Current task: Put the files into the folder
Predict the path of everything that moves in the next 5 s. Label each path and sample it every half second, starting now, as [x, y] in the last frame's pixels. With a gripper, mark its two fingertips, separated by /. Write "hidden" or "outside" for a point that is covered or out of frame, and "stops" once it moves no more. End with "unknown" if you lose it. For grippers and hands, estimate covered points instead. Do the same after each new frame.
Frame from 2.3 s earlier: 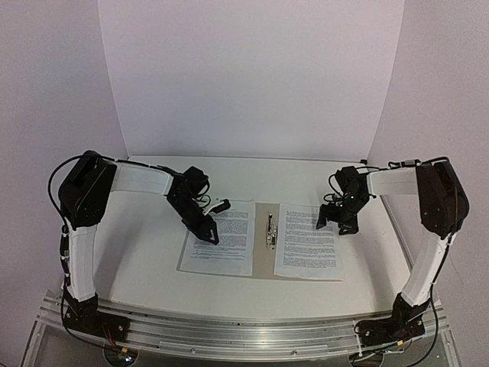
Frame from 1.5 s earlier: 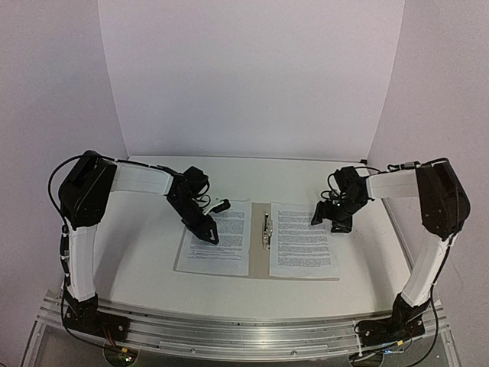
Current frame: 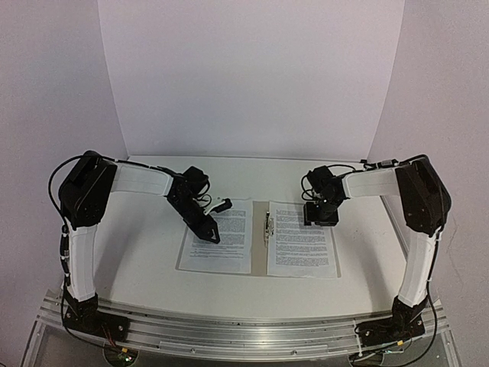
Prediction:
robot's left gripper: [212, 237]/[218, 242] [212, 237]/[217, 242] [212, 236]/[218, 242] [211, 234]/[218, 239] [241, 204]/[248, 208] [255, 208]/[263, 209] [257, 208]/[264, 210] [259, 208]/[267, 210] [265, 215]/[273, 218] [269, 217]/[275, 218] [268, 217]/[273, 220]
robot's right gripper: [305, 223]/[321, 224] [304, 222]/[320, 222] [301, 218]/[318, 219] [297, 207]/[314, 210] [278, 208]/[288, 211] [270, 226]/[272, 227] [270, 229]/[270, 229] [269, 231]/[269, 231] [269, 231]/[269, 231] [269, 230]/[270, 230] [265, 209]/[273, 213]

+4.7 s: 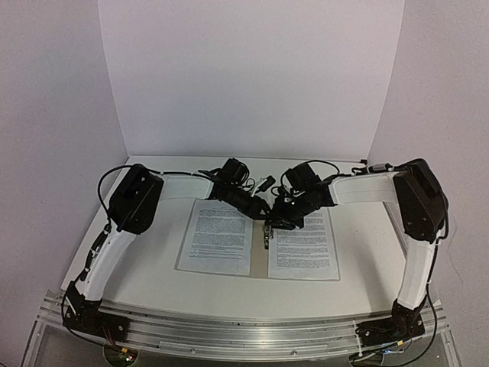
open beige folder with metal clip: [259, 239] [259, 239] [259, 239] [259, 239] [259, 239] [259, 239] [259, 239] [258, 241] [256, 246] [254, 249] [255, 250]
robot's left gripper: [270, 217]/[274, 219] [269, 218]/[272, 221] [269, 224]/[271, 230] [266, 221]/[266, 230] [239, 234]/[235, 252] [240, 228]/[240, 245] [245, 231]/[250, 244] [242, 236]/[248, 249] [236, 247]/[242, 260] stops
robot's right gripper: [266, 223]/[272, 226] [269, 206]/[279, 211] [283, 199]/[293, 205] [284, 209]/[290, 213] [270, 230]/[276, 235] [269, 218]/[276, 223] [264, 226]/[269, 230] [262, 228]/[267, 232] [262, 235]/[268, 240] [259, 243]/[264, 246] [264, 248]/[265, 249]

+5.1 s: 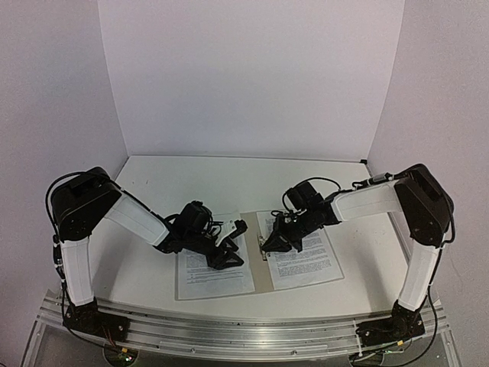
printed white paper sheets: [296, 245] [296, 245] [296, 245] [296, 245] [296, 245] [296, 245] [295, 244] [295, 242] [294, 239] [293, 238] [290, 232]
robot's right gripper: [264, 248]/[265, 249] [263, 245]/[269, 250] [263, 237]/[267, 239] [261, 244]/[264, 246] [263, 248]/[264, 248] [264, 254]/[265, 255] [265, 256]/[265, 256] [266, 256]/[268, 257] [267, 254]/[269, 255] [267, 254]/[269, 254] [267, 249]/[270, 249]

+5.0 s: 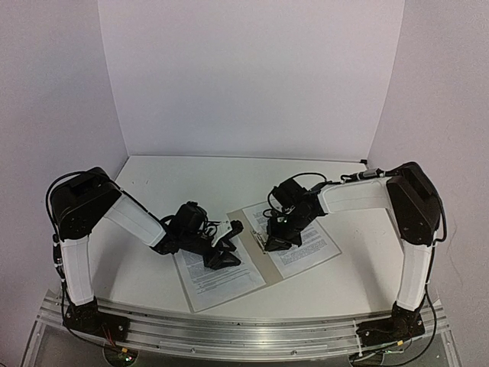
robot's right gripper: [267, 249]/[270, 249] [263, 241]/[269, 242] [258, 237]/[266, 239] [258, 236]/[263, 237] [260, 240]/[264, 242] [259, 243]/[268, 246] [259, 233]/[270, 241] [259, 230]/[263, 236] [259, 236]/[263, 241] [259, 237]/[261, 239] [261, 242]/[261, 243]

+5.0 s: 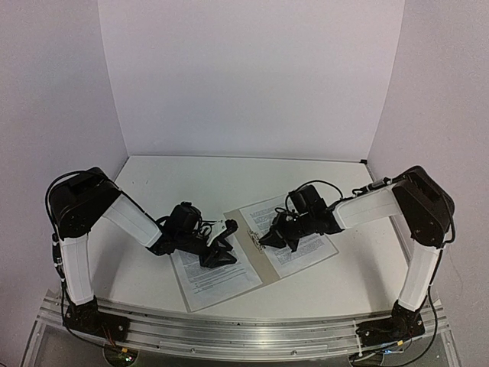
open beige folder with metal clip: [251, 245] [251, 245] [251, 245] [250, 244] [250, 244] [248, 242] [248, 242] [245, 240] stops
printed white paper sheets: [288, 232] [288, 232] [288, 232] [286, 231] [284, 229] [282, 227] [280, 226] [276, 223] [276, 223] [270, 221] [270, 221]

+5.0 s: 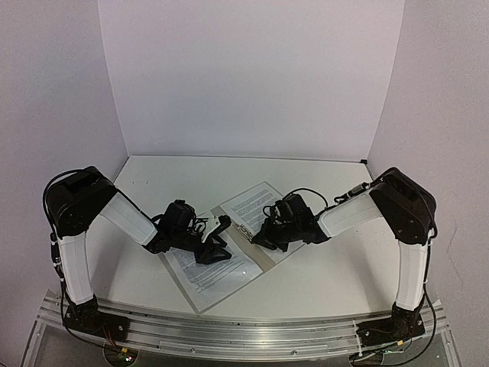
open beige folder with metal clip: [241, 238] [244, 242] [245, 243] [245, 243] [245, 243] [242, 247] [240, 250] [240, 250] [241, 249] [248, 245] [245, 243]
printed white paper sheets: [270, 220] [279, 229] [281, 231] [281, 231] [281, 231] [282, 240] [283, 248] [283, 248] [283, 247] [291, 245] [288, 244]
robot's left gripper: [225, 246]/[230, 257] [226, 248]/[230, 259] [228, 249]/[231, 262] [228, 223]/[232, 235] [148, 238]/[168, 225] [161, 237]/[174, 221] [160, 229]/[175, 217] [158, 231]/[173, 219] [158, 231]/[173, 219] [163, 231]/[178, 220] [172, 233]/[186, 221]
robot's right gripper: [256, 245]/[256, 245] [260, 249]/[265, 252] [291, 233]/[304, 238] [307, 223]/[325, 227] [307, 230]/[322, 234] [309, 256]/[323, 262] [257, 205]/[272, 208] [238, 236]/[258, 236] [245, 248]/[253, 247] [255, 244]/[261, 246] [254, 240]/[259, 243]

